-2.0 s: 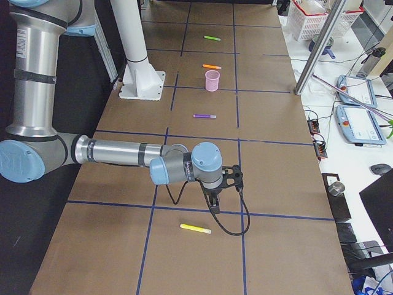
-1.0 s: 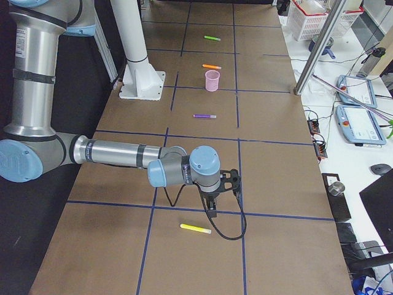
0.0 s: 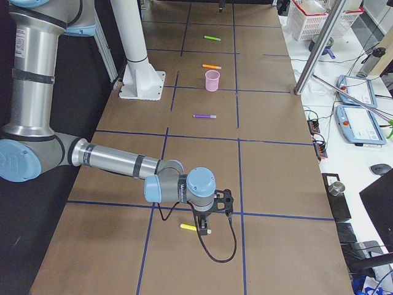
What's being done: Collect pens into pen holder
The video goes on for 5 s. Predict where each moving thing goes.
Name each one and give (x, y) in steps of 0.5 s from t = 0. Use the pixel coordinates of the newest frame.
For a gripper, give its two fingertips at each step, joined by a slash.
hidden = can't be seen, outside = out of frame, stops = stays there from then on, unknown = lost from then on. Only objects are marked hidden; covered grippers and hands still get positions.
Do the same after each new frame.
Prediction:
robot's left gripper: (222, 8)/(220, 13) (221, 15)/(219, 20) (221, 20)/(218, 25) (221, 21)/(218, 27) (220, 23)/(217, 28) (221, 26)/(218, 32) (220, 29)/(217, 34) (219, 33)/(215, 39) (220, 35)/(215, 40) (219, 36)/(215, 41) (218, 38)/(216, 41)
robot's right gripper: (203, 207)/(204, 229) (203, 216)/(203, 238) (201, 216)/(202, 237) (199, 218)/(200, 239) stops

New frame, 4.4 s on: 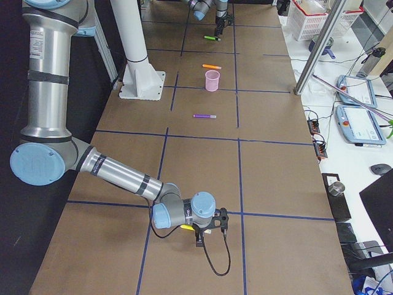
green pen: (212, 38) (213, 38) (213, 37) (214, 35) (216, 27) (215, 35) (214, 44) (215, 52) (219, 59) (220, 65) (219, 70)
robot's left gripper: (219, 36)/(215, 41) (219, 38)/(216, 41) (218, 39)/(217, 41) (219, 38)/(218, 39) (221, 29)/(220, 30) (225, 33)/(224, 34) (221, 44)/(219, 45) (223, 55)/(221, 56) (226, 57)/(225, 58) (227, 64)/(226, 65) (227, 69)/(226, 70)

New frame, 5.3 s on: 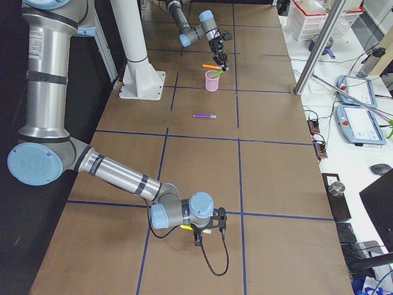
yellow pen: (196, 229) (196, 229) (196, 229) (196, 229) (196, 229) (196, 229) (204, 219) (218, 199) (233, 164) (246, 131) (242, 103)
robot's left gripper: (226, 71)/(225, 72) (226, 72)/(224, 72) (227, 69)/(221, 71) (231, 62)/(226, 65) (235, 50)/(231, 54) (235, 43)/(233, 46) (234, 43)/(233, 46) (230, 47)/(228, 51) (224, 50)/(220, 56) (222, 49)/(218, 56) (219, 55)/(214, 62)
robot's right gripper: (197, 219)/(197, 240) (197, 219)/(197, 240) (197, 219)/(197, 240) (197, 219)/(197, 240) (197, 220)/(197, 239) (197, 224)/(197, 234) (200, 224)/(200, 227) (221, 195)/(222, 199) (239, 150)/(240, 154) (248, 128)/(250, 131) (246, 95)/(247, 98)

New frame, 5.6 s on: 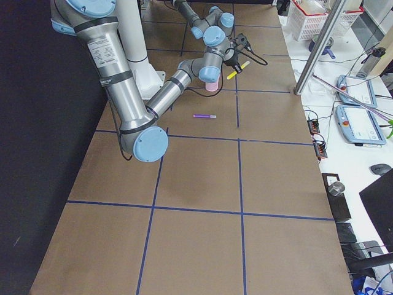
yellow pen: (238, 70) (233, 64) (228, 58) (224, 56) (223, 61) (222, 67) hidden hidden hidden hidden hidden
robot's right gripper: (239, 69)/(241, 72) (233, 59)/(234, 61) (228, 51)/(230, 53) (226, 53)/(227, 55) (228, 61)/(229, 63) (225, 65)/(226, 67) (222, 68)/(223, 70) (221, 64)/(224, 69) (218, 54)/(224, 64) (223, 55)/(228, 66) (228, 64)/(233, 77)

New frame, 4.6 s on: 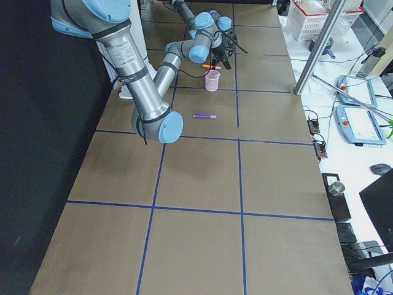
orange pen: (212, 66) hidden hidden hidden hidden (231, 46) (234, 43) (232, 48) (230, 54) (228, 60) (225, 67)
robot's left gripper: (217, 63)/(212, 70) (216, 66)/(213, 70) (215, 67)/(214, 69) (220, 63)/(219, 64) (229, 55)/(228, 56) (234, 46)/(234, 47) (238, 41)/(238, 42) (240, 44)/(239, 45) (234, 52)/(233, 53) (230, 61)/(229, 61) (228, 66)/(227, 67)
robot's right gripper: (224, 57)/(229, 68) (229, 66)/(233, 79) (228, 82)/(232, 95) (223, 89)/(226, 102) (216, 95)/(218, 107) (212, 104)/(212, 115) (212, 109)/(211, 120) stops

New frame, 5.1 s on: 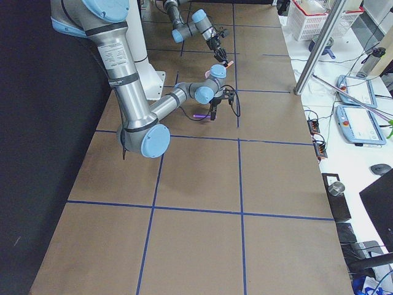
purple pen: (204, 116) (204, 116) (204, 116) (204, 116) (204, 116) (204, 116) (204, 116) (204, 116) (205, 115) (210, 113) (212, 112)
robot's left gripper: (227, 67)/(227, 68) (223, 70)/(222, 71) (222, 71)/(221, 72) (222, 67)/(219, 71) (223, 66)/(218, 70) (227, 62)/(224, 66) (233, 51)/(232, 55) (240, 35)/(241, 37) (245, 21)/(246, 22) outside/(251, 1) outside
robot's right gripper: (213, 108)/(212, 120) (213, 108)/(212, 120) (212, 108)/(212, 120) (212, 108)/(212, 119) (212, 108)/(211, 119) (212, 110)/(211, 120) (211, 113)/(211, 118) (211, 115)/(211, 118) (211, 116)/(210, 118) (213, 115)/(213, 117) (222, 108)/(222, 110)

